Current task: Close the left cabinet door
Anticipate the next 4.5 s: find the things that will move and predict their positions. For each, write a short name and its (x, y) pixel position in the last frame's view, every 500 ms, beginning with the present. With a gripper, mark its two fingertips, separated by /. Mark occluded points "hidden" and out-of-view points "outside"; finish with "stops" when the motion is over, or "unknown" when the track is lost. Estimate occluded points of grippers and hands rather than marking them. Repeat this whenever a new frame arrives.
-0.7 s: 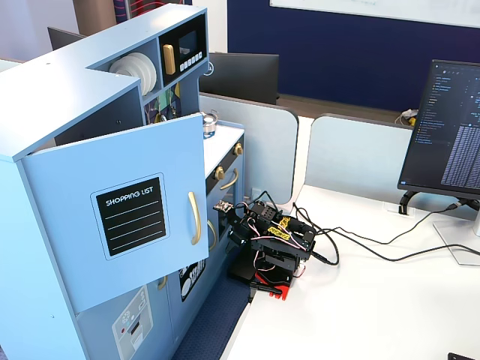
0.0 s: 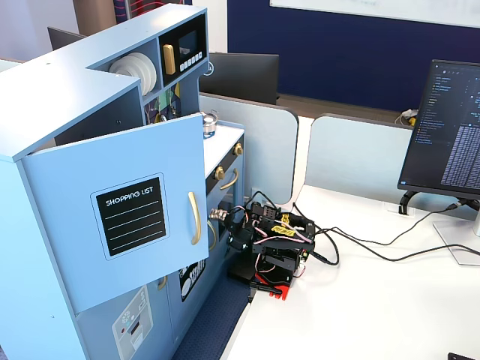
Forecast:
blue cabinet door with shopping list: (125, 209) (125, 209) (125, 209) (121, 207) (109, 201) (102, 197) stops
black robot gripper: (224, 257)/(232, 262) (234, 282)/(245, 289) (216, 291)/(227, 298) (183, 277)/(192, 285) (155, 247)/(160, 256) (142, 230)/(145, 240) (146, 225)/(149, 235) (176, 235)/(180, 242) (207, 245)/(211, 250) (226, 251)/(229, 254)

